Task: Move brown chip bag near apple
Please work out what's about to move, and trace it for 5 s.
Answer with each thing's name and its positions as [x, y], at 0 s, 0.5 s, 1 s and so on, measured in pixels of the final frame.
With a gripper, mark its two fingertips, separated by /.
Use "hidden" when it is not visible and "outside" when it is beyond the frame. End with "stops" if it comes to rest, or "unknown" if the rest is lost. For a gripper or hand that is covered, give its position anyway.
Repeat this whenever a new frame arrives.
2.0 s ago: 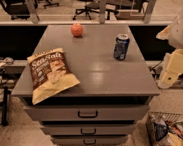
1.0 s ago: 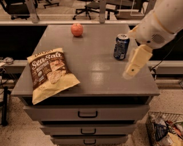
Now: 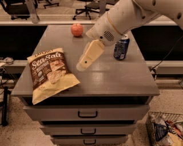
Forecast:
brown chip bag: [50, 74] [50, 74] [50, 74] [50, 74] [50, 73] [51, 71] [54, 66] [62, 53] [63, 50] [74, 31] [87, 16]
robot gripper: [80, 69]/[80, 61] [67, 73]/[68, 65] [56, 79]/[59, 68] [55, 82]/[57, 73] [56, 80]/[57, 75] [58, 72]/[58, 68] [61, 58]/[61, 56] [62, 41]/[63, 38] [63, 38]/[64, 36] [72, 19]/[73, 17] [85, 6]/[86, 5]

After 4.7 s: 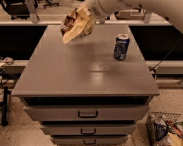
brown chip bag: [78, 24] [92, 11] [102, 5] [107, 3] [107, 8] [103, 15] [99, 23] [96, 27] [93, 30] [92, 32] [92, 31]
robot gripper: [76, 12]/[77, 10] [90, 3]/[91, 3] outside outside [104, 1]/[106, 0] [100, 9]/[101, 8] [96, 17]/[98, 16] [93, 22]/[94, 20] [90, 25]/[91, 23] [86, 30]/[88, 26] [80, 37]/[85, 28]

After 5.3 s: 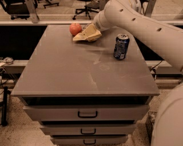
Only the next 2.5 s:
robot gripper: [80, 36]/[85, 27] [86, 31]/[89, 23] [90, 22]/[94, 16] [98, 21]/[102, 15] [106, 19]/[110, 14] [111, 19]/[115, 13]

